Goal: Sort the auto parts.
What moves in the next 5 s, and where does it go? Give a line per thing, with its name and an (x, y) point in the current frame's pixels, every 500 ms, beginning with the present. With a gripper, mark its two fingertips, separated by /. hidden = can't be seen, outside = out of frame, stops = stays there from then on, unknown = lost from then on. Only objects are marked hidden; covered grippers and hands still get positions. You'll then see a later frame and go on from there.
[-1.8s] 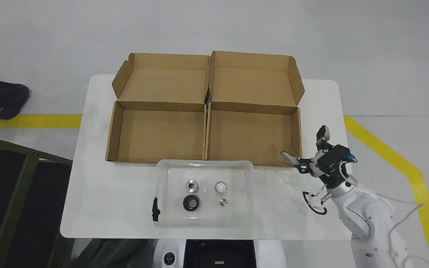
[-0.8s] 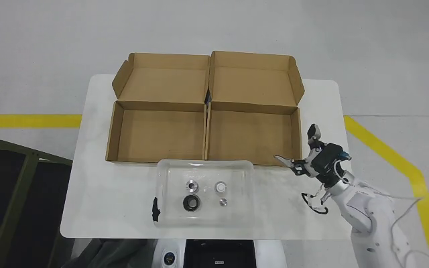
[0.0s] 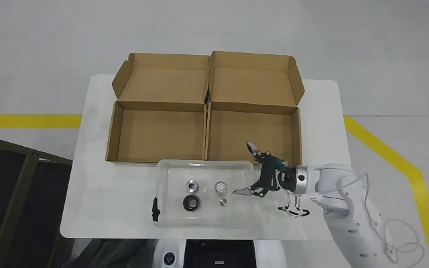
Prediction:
small white bottle: (221, 188) (221, 188) (221, 188) (221, 187) (221, 186) (221, 186) (221, 173) (222, 160) (223, 147) (227, 134) (229, 123)
robot's right gripper: (234, 195)/(243, 146) (222, 214)/(223, 164) (221, 219)/(220, 170) (218, 215)/(217, 168) (218, 206)/(218, 170) (216, 193)/(217, 179) (208, 192)/(208, 177) (207, 174)/(209, 157) (219, 153)/(222, 139) (228, 135)/(232, 122) (224, 126)/(229, 115)

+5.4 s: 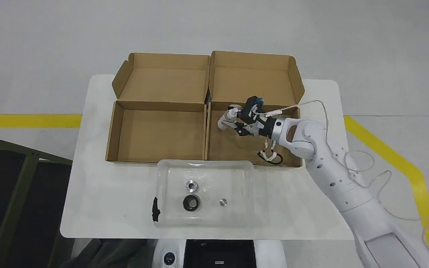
robot's right gripper: (223, 122)/(228, 111) (219, 125)/(223, 114) (217, 134)/(230, 96) (216, 147)/(227, 100) (218, 185)/(222, 133) (223, 208)/(221, 157) (225, 214)/(218, 167) (227, 218)/(218, 174) (227, 221)/(216, 178) (223, 212)/(217, 189) (222, 206)/(219, 196)

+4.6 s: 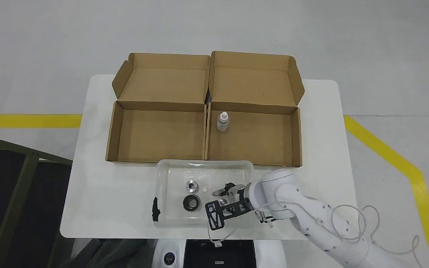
small silver metal plug: (223, 202) (219, 196) (216, 189) (216, 177) (231, 153) (241, 142) (241, 136) (243, 131) hidden hidden hidden
robot's right gripper: (223, 212)/(217, 191) (222, 204)/(220, 196) (215, 203)/(213, 195) (216, 181)/(214, 173) (228, 155)/(229, 146) (237, 147)/(238, 137) (234, 141)/(235, 132) (240, 135)/(240, 128) (239, 132)/(240, 125) (236, 133)/(236, 127) (237, 137)/(239, 122)

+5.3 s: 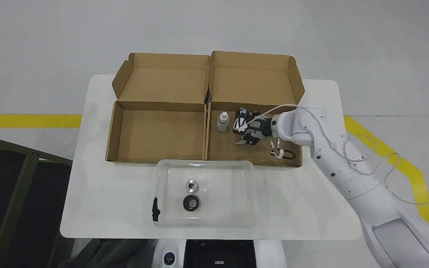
robot's right gripper: (236, 146)/(242, 112) (235, 149)/(246, 108) (219, 173)/(230, 125) (203, 203)/(206, 151) (197, 217)/(193, 167) (193, 205)/(191, 173) (198, 196)/(197, 174) (198, 192)/(198, 172) (194, 195)/(193, 175) (190, 194)/(189, 175) (189, 190)/(188, 178)

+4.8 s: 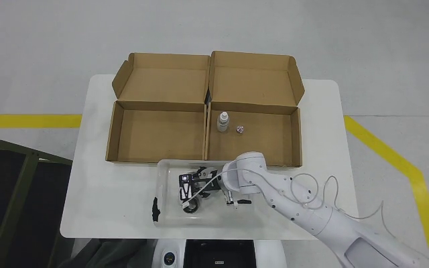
silver metal bushing: (192, 186) (185, 183) (184, 174) (191, 156) (200, 141) (203, 130) (197, 126) (188, 124) hidden hidden hidden
white handheld controller: hidden hidden hidden hidden hidden hidden hidden (51, 267) (51, 264) (55, 261) (56, 260)
robot's right gripper: (190, 190)/(189, 178) (185, 190)/(184, 177) (179, 184)/(179, 169) (186, 163)/(188, 147) (196, 146)/(199, 131) (195, 138)/(199, 124) (191, 133)/(194, 120) (183, 130)/(186, 118) (179, 131)/(181, 119) (182, 128)/(184, 116) (184, 126)/(186, 115)

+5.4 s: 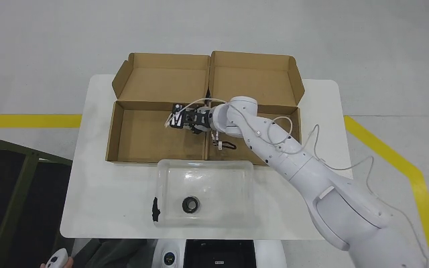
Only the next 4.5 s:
robot's right gripper: (185, 127)/(187, 113) (177, 124)/(179, 108) (167, 134)/(169, 115) (170, 168)/(170, 145) (183, 202)/(181, 179) (191, 218)/(188, 193) (198, 219)/(194, 189) (196, 219)/(191, 186) (190, 216)/(184, 186) (184, 208)/(181, 188)

